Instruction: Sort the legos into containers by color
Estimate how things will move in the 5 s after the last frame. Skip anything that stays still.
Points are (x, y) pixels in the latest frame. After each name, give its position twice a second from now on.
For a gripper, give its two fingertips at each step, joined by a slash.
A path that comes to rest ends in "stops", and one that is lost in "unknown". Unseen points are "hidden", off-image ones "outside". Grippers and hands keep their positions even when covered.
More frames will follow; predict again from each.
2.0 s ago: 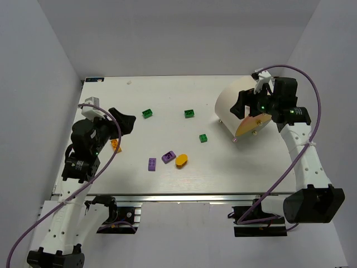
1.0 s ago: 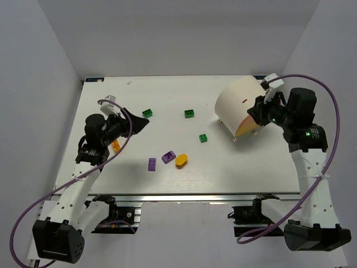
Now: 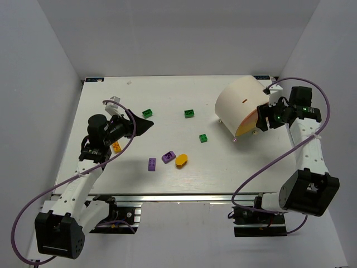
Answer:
orange drawer: (252, 113) (252, 113) (253, 114) (261, 121) stops
robot's left gripper: (144, 124)/(153, 122) (144, 123)/(153, 121) (145, 122)/(154, 120) (147, 122)/(156, 120) (150, 124)/(158, 122) (162, 129)/(170, 127) (169, 142)/(178, 142) (162, 138)/(176, 139) (140, 133)/(157, 130) (125, 147)/(143, 141) (121, 155)/(139, 148)
robot's right gripper: (257, 125)/(269, 120) (259, 116)/(269, 110) (260, 117)/(263, 114) (265, 130)/(269, 128) (259, 142)/(272, 131) (258, 159)/(265, 145) (258, 156)/(258, 156) (232, 166)/(231, 151) (202, 162)/(194, 145) (186, 162)/(179, 148) (182, 163)/(178, 155)

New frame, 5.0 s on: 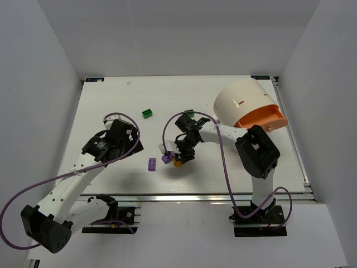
yellow oval lego: (179, 160) (182, 145) (215, 102) hidden hidden hidden (263, 119) hidden hidden hidden (263, 119)
yellow rectangular lego: hidden hidden (116, 146) (116, 146) (116, 146) (116, 146) (116, 146) (116, 146) (116, 146) (118, 144) (156, 107)
robot's left gripper: (121, 155)/(139, 147) (117, 156)/(134, 148) (113, 151)/(130, 143) (115, 149)/(132, 141) (116, 149)/(133, 141) (116, 149)/(132, 141) (116, 149)/(132, 142) (113, 143)/(123, 138) (108, 148)/(122, 142) (114, 147)/(121, 144) (155, 107)/(160, 106)
robot's right gripper: (182, 162)/(178, 155) (186, 148)/(183, 139) (219, 107)/(222, 96) (254, 104)/(259, 93) (261, 114)/(264, 103) (264, 118)/(268, 107) (266, 116)/(270, 104) (226, 116)/(227, 113) (208, 126)/(212, 115) (212, 119)/(214, 115) (235, 95)/(235, 95)

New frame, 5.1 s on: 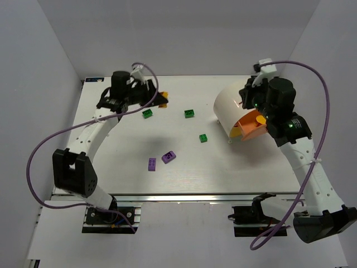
yellow rectangular lego: (163, 99) (227, 97) (255, 107) (259, 110) (256, 121) (254, 127) (254, 127) (254, 127) (255, 127) (257, 127) (258, 127)
robot's left gripper: (163, 101)/(168, 101) (229, 93)/(233, 95) (258, 111)/(262, 114) (257, 110)/(262, 113) (258, 107)/(265, 112) (229, 100)/(232, 101) (191, 124)/(201, 128) (188, 127)/(199, 130) (186, 128)/(198, 131) (184, 127)/(196, 130) (182, 127)/(194, 130)
robot's right gripper: (241, 91)/(241, 91) (285, 75)/(285, 75) (287, 81)/(287, 81) (289, 82)/(289, 82) (283, 85)/(283, 85) (286, 102)/(286, 102) (262, 118)/(262, 118) (246, 123)/(246, 123) (252, 121)/(252, 121) (258, 118)/(258, 118) (268, 112)/(268, 112)

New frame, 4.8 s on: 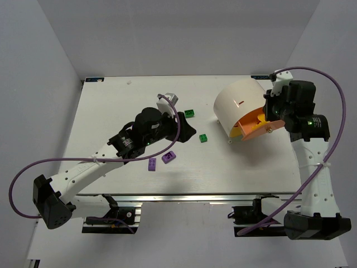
yellow rectangular lego: (258, 127) (258, 127) (258, 127) (251, 122) hidden hidden hidden hidden hidden hidden hidden
orange drawer: (261, 121) (261, 121) (261, 121) (256, 117) (253, 114) stops
yellow drawer: (250, 124) (250, 124) (250, 124) (250, 124) (250, 124) (250, 124) (250, 124) (250, 124) (250, 124) (251, 125) (255, 130)
robot's left gripper: (184, 127)/(196, 130) (179, 128)/(191, 131) (178, 128)/(190, 131) (173, 129)/(186, 132) (173, 129)/(186, 132) (172, 130)/(186, 132) (174, 131)/(188, 133) stops
robot's right gripper: (264, 109)/(264, 109) (276, 121)/(276, 121) (270, 133)/(270, 133) (260, 127)/(260, 127) (254, 119)/(254, 119) (245, 129)/(257, 126) (244, 140)/(256, 140) (249, 132)/(258, 135) (250, 126)/(256, 127) (253, 126)/(256, 127) (258, 136)/(261, 136)

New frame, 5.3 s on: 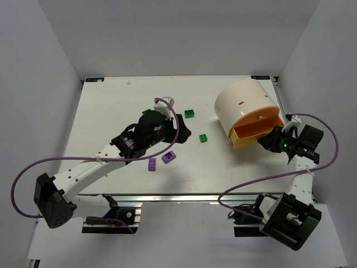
purple hollow lego: (168, 157) (168, 157) (168, 157) (168, 157) (171, 156) (188, 144) (229, 120) (248, 119) (248, 125) (244, 132) (242, 136)
robot's left gripper: (176, 130)/(190, 132) (173, 133)/(189, 135) (165, 146)/(176, 145) (163, 151)/(176, 154) (166, 155)/(173, 159) (190, 137)/(196, 140) (233, 108)/(237, 112) (248, 123)/(251, 128) (245, 120)/(249, 126) (244, 119)/(251, 127) (212, 119)/(217, 122)
robot's right gripper: (259, 140)/(262, 140) (255, 144)/(265, 145) (268, 148)/(278, 140) (273, 139)/(280, 128) (270, 117)/(279, 107) (280, 94)/(280, 94) (281, 89)/(281, 89) (279, 92)/(279, 92) (275, 94)/(275, 94) (272, 96)/(272, 96) (247, 104)/(248, 102)

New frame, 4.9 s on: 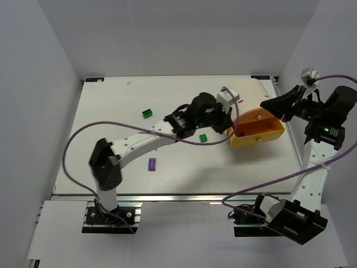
purple studded lego: (152, 164) (152, 164) (152, 164) (150, 165) hidden hidden (157, 161) (183, 126) hidden hidden hidden
robot's left gripper: (233, 123)/(233, 123) (155, 124)/(173, 125) (128, 132)/(144, 128) (126, 132)/(142, 129) (121, 134)/(137, 130) (122, 134)/(137, 130) (123, 132)/(138, 128) (124, 123)/(140, 120) (163, 123)/(182, 126) (168, 125)/(186, 130) (167, 128)/(184, 132)
robot's right gripper: (260, 103)/(261, 102) (197, 131)/(196, 114) (171, 155)/(161, 140) (153, 165)/(142, 154) (156, 166)/(144, 160) (155, 167)/(146, 162) (157, 167)/(153, 162) (183, 120)/(182, 113) (232, 126)/(233, 118) (248, 133)/(249, 125) (249, 126)/(250, 125)

